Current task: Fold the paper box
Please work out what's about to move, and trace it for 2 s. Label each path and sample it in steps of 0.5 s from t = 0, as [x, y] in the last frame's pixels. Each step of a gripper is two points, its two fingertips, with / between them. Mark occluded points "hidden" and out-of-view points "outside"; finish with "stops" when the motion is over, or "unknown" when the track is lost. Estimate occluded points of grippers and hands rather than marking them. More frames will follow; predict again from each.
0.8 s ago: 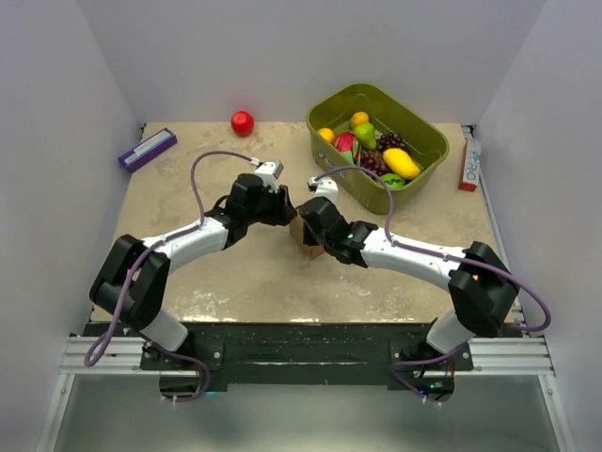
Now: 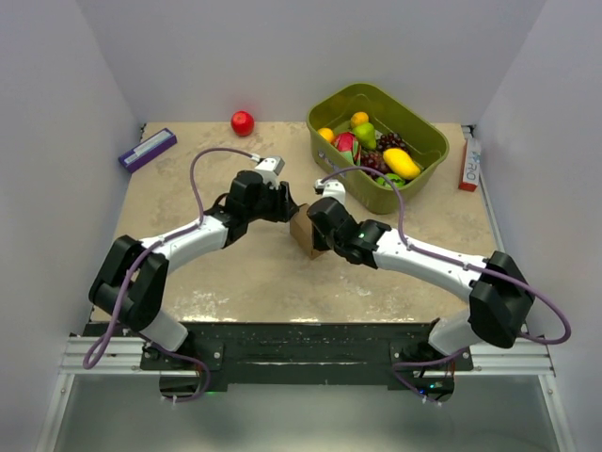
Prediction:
robot's left gripper: [286, 205]/[298, 208] [287, 211]/[297, 213] [281, 209]/[299, 212] [289, 214]/[304, 215] [288, 228]/[299, 229]
robot's right gripper: [314, 235]/[319, 235] [315, 239]/[318, 238] [308, 233]/[330, 229] [304, 226]/[330, 222] [303, 232]/[319, 229]

